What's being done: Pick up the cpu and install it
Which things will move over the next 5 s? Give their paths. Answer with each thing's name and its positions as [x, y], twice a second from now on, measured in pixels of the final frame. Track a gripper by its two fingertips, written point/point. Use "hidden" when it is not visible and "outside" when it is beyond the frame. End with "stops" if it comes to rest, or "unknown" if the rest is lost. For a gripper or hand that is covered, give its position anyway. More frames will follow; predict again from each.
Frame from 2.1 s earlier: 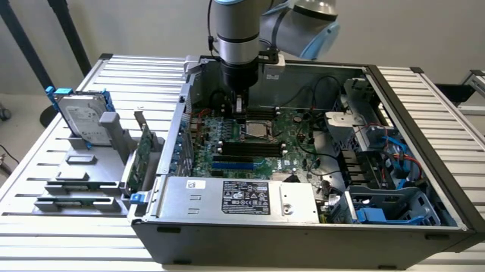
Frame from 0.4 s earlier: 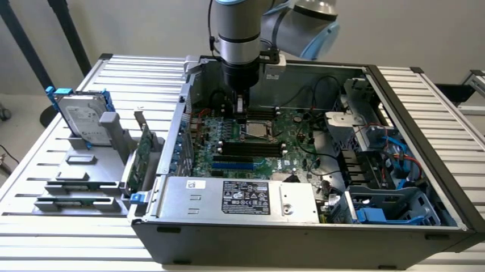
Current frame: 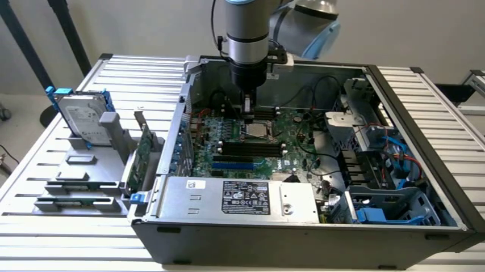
gripper: [249, 124]/[249, 124] [258, 122]/[258, 122] [268, 118]/[268, 118] [278, 114]/[278, 114] [288, 111]/[288, 111] [298, 112]/[298, 112] [300, 114]/[300, 114] [299, 117]/[299, 117] [298, 120]/[298, 119] [294, 120]/[294, 120] [290, 120]/[290, 120]

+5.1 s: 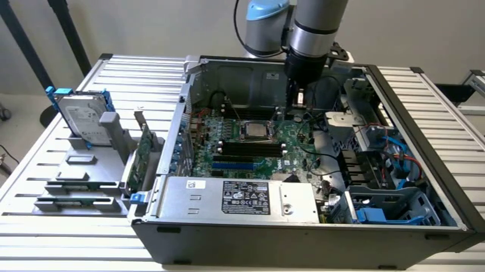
metal CPU socket load plate: [277, 122] [274, 122] [270, 122] [267, 123] [262, 125] [258, 126] stops
gripper: [289, 120]/[289, 120] [284, 120]/[284, 120] [279, 120]/[279, 120] [274, 121]/[274, 121] [266, 121]/[266, 120] [259, 120]/[259, 120] [253, 119]/[253, 119] [251, 120]/[251, 120] [249, 122]/[249, 122] [247, 124]/[247, 124] [245, 125]/[245, 125]

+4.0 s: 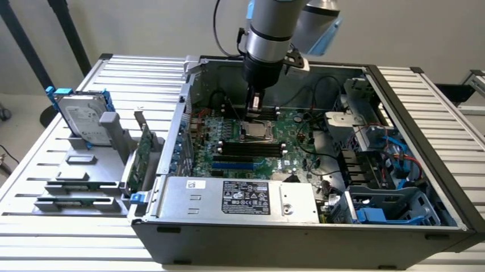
gripper: [249, 122]/[249, 122] [247, 124]/[247, 124] [245, 125]/[245, 125] stops

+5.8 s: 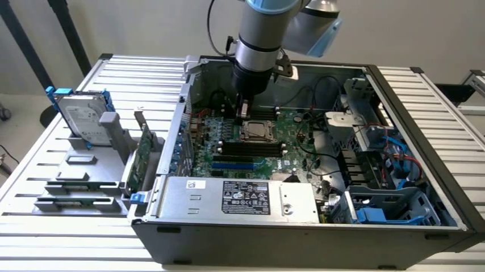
gripper: [239, 125]/[239, 125] [233, 122]/[233, 122] [230, 120]/[230, 120] [230, 118]/[230, 118] [231, 118]/[231, 117] [232, 117]/[232, 117] [234, 118]/[234, 118] [235, 118]/[235, 118] [235, 116]/[235, 116] [234, 114]/[234, 114] [232, 113]/[232, 112]

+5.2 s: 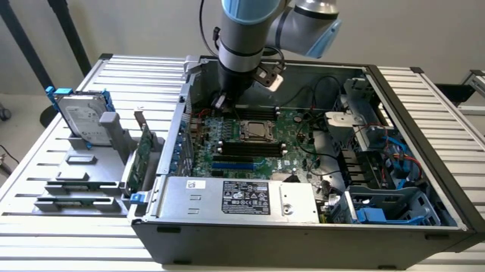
gripper: [231, 112]/[231, 112] [227, 111]/[227, 111] [225, 109]/[225, 109] [222, 106]/[223, 106] [222, 105]/[222, 104] [222, 103]/[222, 103] [222, 103]/[222, 103] [224, 103]/[224, 102] [226, 102]/[226, 102] [228, 102]/[229, 102] [231, 102]/[232, 101]

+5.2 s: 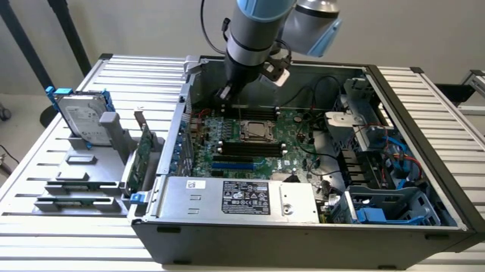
thin metal socket lever: [239, 108] [242, 108] [248, 111] stops
gripper: [233, 101]/[233, 101] [237, 101]/[237, 101] [240, 101]/[241, 101] [242, 101]/[242, 101] [242, 103]/[243, 103] [242, 106]/[243, 106] [243, 109]/[243, 109] [243, 111]/[243, 111] [243, 114]/[243, 114] stops

